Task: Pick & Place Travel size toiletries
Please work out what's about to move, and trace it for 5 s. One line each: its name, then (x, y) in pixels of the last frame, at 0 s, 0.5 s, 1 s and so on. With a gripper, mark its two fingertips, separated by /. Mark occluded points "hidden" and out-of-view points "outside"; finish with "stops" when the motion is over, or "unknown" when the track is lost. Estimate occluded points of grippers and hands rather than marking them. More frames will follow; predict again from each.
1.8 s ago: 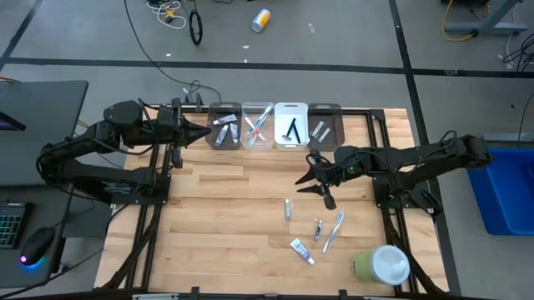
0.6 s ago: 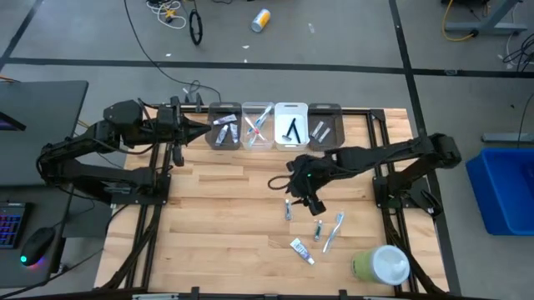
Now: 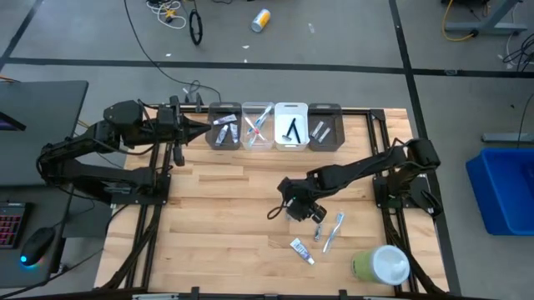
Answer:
silver nail clipper: (288, 209) hidden hidden hidden hidden hidden hidden hidden hidden (278, 193) (284, 182)
robot's right gripper: (297, 212)/(287, 204) (288, 210)/(279, 202) (289, 211)/(281, 205) (296, 212)/(287, 206) (294, 212)/(285, 207) (293, 211)/(289, 209) (294, 210)/(291, 208) (295, 210)/(292, 208) (288, 209)/(285, 207) (282, 194)/(280, 191) (287, 184)/(285, 181)

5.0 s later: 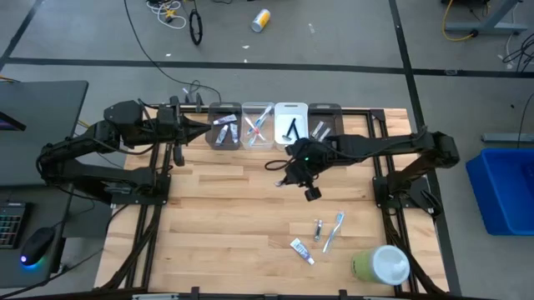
silver nail clipper: (284, 182) (295, 172) (311, 143) (326, 114) (329, 116) (329, 127) (329, 137) stops
robot's right gripper: (287, 184)/(285, 181) (298, 175)/(297, 171) (305, 142)/(306, 139) (326, 111)/(328, 109) (328, 119)/(330, 118) (328, 122)/(330, 121) (325, 123)/(332, 121) (323, 115)/(330, 111) (317, 128)/(319, 125) (309, 158)/(309, 157) (307, 177)/(307, 177)

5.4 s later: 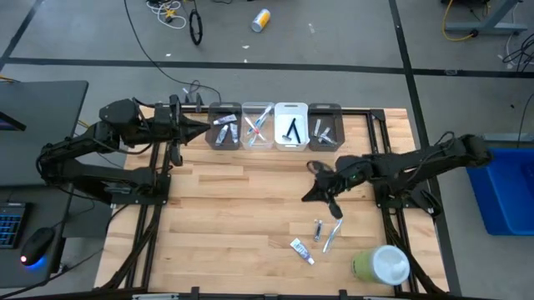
silver nail clipper: (318, 230) (318, 230) (318, 230) (318, 230) hidden hidden hidden hidden hidden hidden (301, 157)
robot's right gripper: (302, 201)/(302, 201) (308, 216)/(308, 216) (311, 217)/(309, 214) (323, 223)/(313, 213) (325, 230)/(315, 222) (322, 233)/(314, 227) (321, 232)/(317, 229) (321, 232)/(319, 230) (319, 230)/(317, 228) (309, 204)/(307, 201) (300, 159)/(301, 156)

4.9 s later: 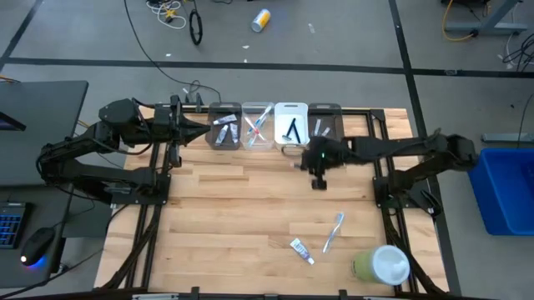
silver nail clipper: (300, 166) (307, 129) (315, 132) (322, 135) (325, 142) hidden (326, 143) stops
robot's right gripper: (302, 169)/(302, 167) (309, 129)/(310, 127) (325, 126)/(328, 125) (324, 127)/(332, 124) (322, 122)/(328, 118) (312, 146)/(313, 145) (312, 194)/(312, 194) (329, 218)/(327, 213) (345, 218)/(336, 207) (343, 218)/(333, 211) (349, 224)/(338, 217)

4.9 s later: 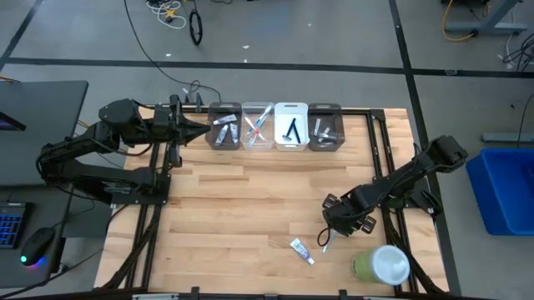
blue and white toothbrush: (334, 232) (334, 232) (334, 231) (334, 231) (331, 235) (319, 221) (302, 195) (285, 167) (277, 128) (284, 106) (279, 89)
robot's right gripper: (349, 223)/(338, 216) (350, 222)/(340, 216) (346, 221)/(340, 218) (345, 221)/(341, 218) (345, 227)/(341, 224) (334, 228)/(330, 225) (316, 206)/(314, 202) (296, 176)/(296, 171) (281, 145)/(283, 141) (281, 129)/(283, 126) (277, 108)/(279, 106)

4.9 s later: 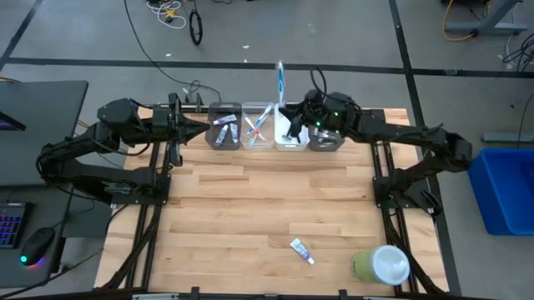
blue and white toothbrush: (281, 86) (269, 100) (262, 106) (257, 119) (255, 127) stops
robot's right gripper: (279, 109)/(282, 106) (267, 118)/(270, 116) (264, 125)/(267, 123) (261, 127)/(267, 124) (259, 131)/(264, 126) (263, 140)/(264, 138) (269, 177)/(269, 177) (275, 203)/(275, 203) (291, 226)/(291, 225) (304, 238)/(304, 236) (312, 251)/(309, 235)

